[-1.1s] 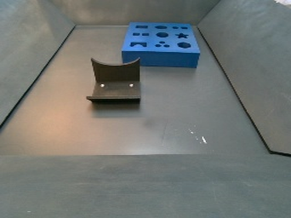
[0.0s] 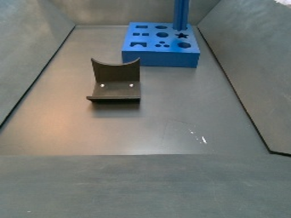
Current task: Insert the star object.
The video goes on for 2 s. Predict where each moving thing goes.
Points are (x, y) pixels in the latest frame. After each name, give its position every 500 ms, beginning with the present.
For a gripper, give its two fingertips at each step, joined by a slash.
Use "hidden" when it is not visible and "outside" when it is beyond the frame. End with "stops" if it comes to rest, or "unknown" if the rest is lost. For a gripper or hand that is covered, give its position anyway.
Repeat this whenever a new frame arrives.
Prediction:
blue star-shaped peg: (181, 12) (183, 16) (184, 20) (183, 24) (184, 27)
robot gripper: outside (179, 2)/(191, 7) (180, 7)/(192, 12) (179, 11)/(191, 16) (181, 17)/(192, 21)

